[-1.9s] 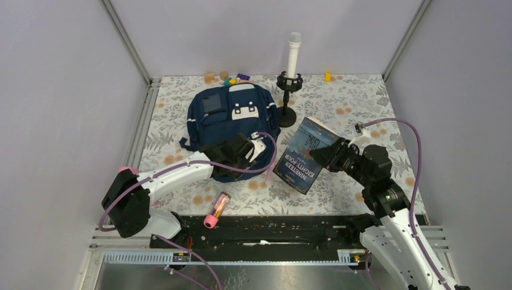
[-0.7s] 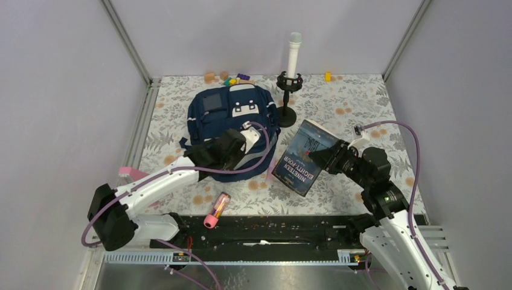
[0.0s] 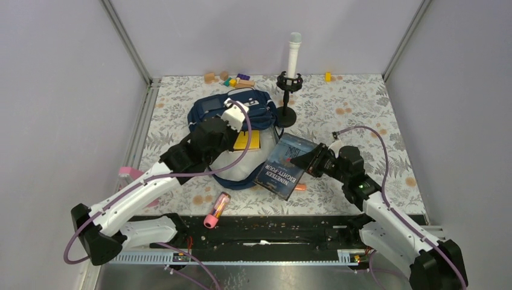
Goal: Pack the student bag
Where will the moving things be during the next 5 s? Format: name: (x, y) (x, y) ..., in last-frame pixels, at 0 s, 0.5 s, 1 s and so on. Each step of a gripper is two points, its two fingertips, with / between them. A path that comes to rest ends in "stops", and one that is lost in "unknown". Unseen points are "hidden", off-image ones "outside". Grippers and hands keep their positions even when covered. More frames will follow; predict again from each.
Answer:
Nineteen Eighty-Four book: (286, 166) (256, 167) (241, 159) (235, 152) (237, 151) (238, 153) (239, 154) (238, 154) (238, 154) (240, 148) (242, 138)
robot's right gripper: (291, 160)/(292, 162) (263, 160)/(264, 162) (245, 152)/(246, 154) (238, 145)/(240, 146) (242, 144)/(252, 148) (255, 157)/(270, 159) (245, 169)/(254, 171) (241, 172)/(250, 175) (242, 171)/(244, 172) (250, 163)/(251, 163) (249, 149)/(250, 149)

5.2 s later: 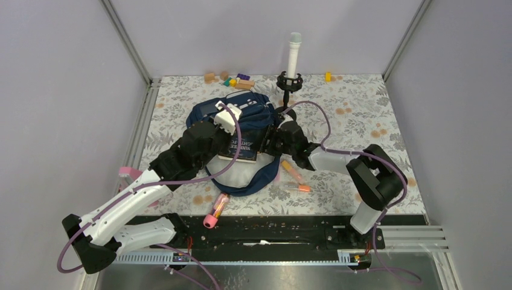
navy blue backpack: (234, 141) (234, 141) (234, 141) (234, 140) (234, 139) (235, 139) (236, 139) (237, 139) (238, 139) (238, 139) (237, 129)
robot's left gripper: (234, 129)/(234, 129) (233, 129)/(234, 129) (233, 129)/(233, 129) (233, 128)/(233, 128) (233, 127)/(233, 127) (239, 130)/(239, 130) (244, 130)/(264, 145) (205, 152)/(228, 153) (191, 134)/(216, 134) (181, 141)/(207, 143) (180, 141)/(206, 142)
robot's right gripper: (251, 146)/(261, 149) (252, 163)/(263, 162) (239, 175)/(246, 173) (246, 157)/(253, 155) (251, 145)/(259, 143) (264, 154)/(282, 149) (293, 154)/(313, 153) (272, 164)/(288, 164) (259, 181)/(272, 186) (252, 177)/(263, 185) (263, 163)/(263, 163)

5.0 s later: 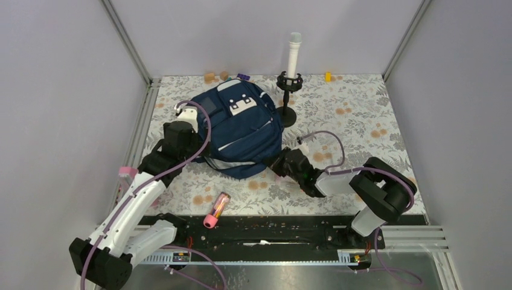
robot's left gripper: (180, 141)/(206, 143) (192, 155)/(211, 152) (196, 155)/(209, 151) (201, 158)/(209, 155) (205, 155)/(212, 153) (211, 154)/(212, 153) (214, 151)/(214, 151) (223, 157)/(223, 157) (236, 161)/(237, 161) (249, 162)/(249, 162) (253, 163)/(254, 163)
robot's right gripper: (264, 160)/(264, 160) (273, 150)/(273, 150) (278, 147)/(278, 147) (281, 145)/(281, 145) (281, 144)/(281, 144) (281, 145)/(281, 145) (281, 144)/(281, 144) (281, 144)/(281, 144) (278, 148)/(278, 148) (273, 151)/(273, 151) (273, 152)/(273, 152)

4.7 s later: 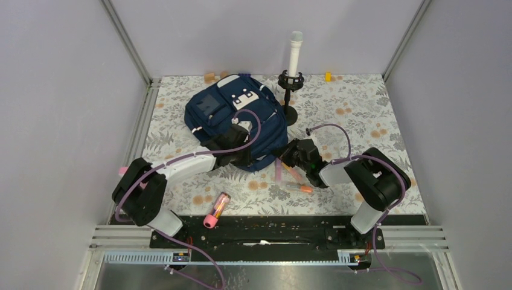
robot's left gripper: (253, 163)/(253, 163) (245, 162)/(260, 165) (217, 139)/(240, 145) (190, 136)/(215, 140) (189, 138)/(214, 142) (189, 138)/(215, 142) (189, 138)/(214, 142) (189, 139)/(214, 143) (189, 139)/(215, 143) (193, 140)/(218, 145) (208, 148)/(228, 160)
robot's right gripper: (273, 151)/(273, 151) (271, 149)/(278, 153) (280, 149)/(293, 151) (245, 172)/(257, 170) (237, 174)/(248, 173) (238, 169)/(249, 168) (240, 165)/(248, 164) (240, 163)/(254, 164) (247, 163)/(252, 163) stops

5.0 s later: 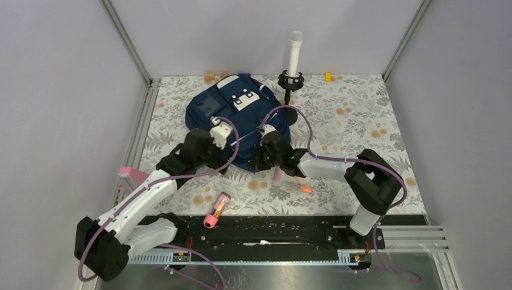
robot's left gripper: (212, 148)/(231, 161) (232, 155)/(243, 170) (240, 161)/(246, 170) (245, 165)/(245, 165) (241, 162)/(241, 162) (235, 158)/(235, 158) (224, 148)/(233, 158) (233, 141)/(247, 159) (238, 155)/(249, 172) (248, 166)/(248, 166) (246, 163)/(247, 163)
robot's right gripper: (249, 164)/(249, 164) (250, 166)/(250, 166) (249, 166)/(249, 166) (257, 165)/(257, 165) (268, 159)/(268, 159) (273, 156)/(273, 156) (270, 157)/(270, 157) (258, 164)/(258, 164) (257, 165)/(257, 165) (259, 165)/(259, 165) (269, 158)/(269, 158)

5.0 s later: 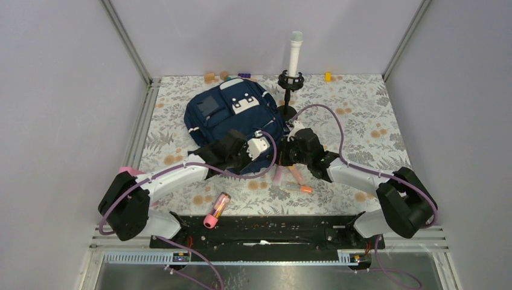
robot's left gripper: (246, 163)/(246, 163) (239, 160)/(239, 161) (230, 157)/(230, 157) (220, 151)/(227, 158) (233, 132)/(250, 149) (257, 144)/(268, 160) (265, 154)/(265, 155) (260, 156)/(261, 156) (250, 155)/(251, 156) (239, 156)/(240, 157) (234, 156)/(234, 156)
robot's right gripper: (270, 158)/(270, 158) (271, 151)/(271, 151) (274, 146)/(274, 146) (276, 148)/(276, 148) (275, 156)/(275, 156) (276, 155)/(276, 155) (277, 156)/(277, 156) (278, 155)/(278, 155) (278, 149)/(278, 149) (276, 146)/(276, 146) (275, 140)/(275, 140)

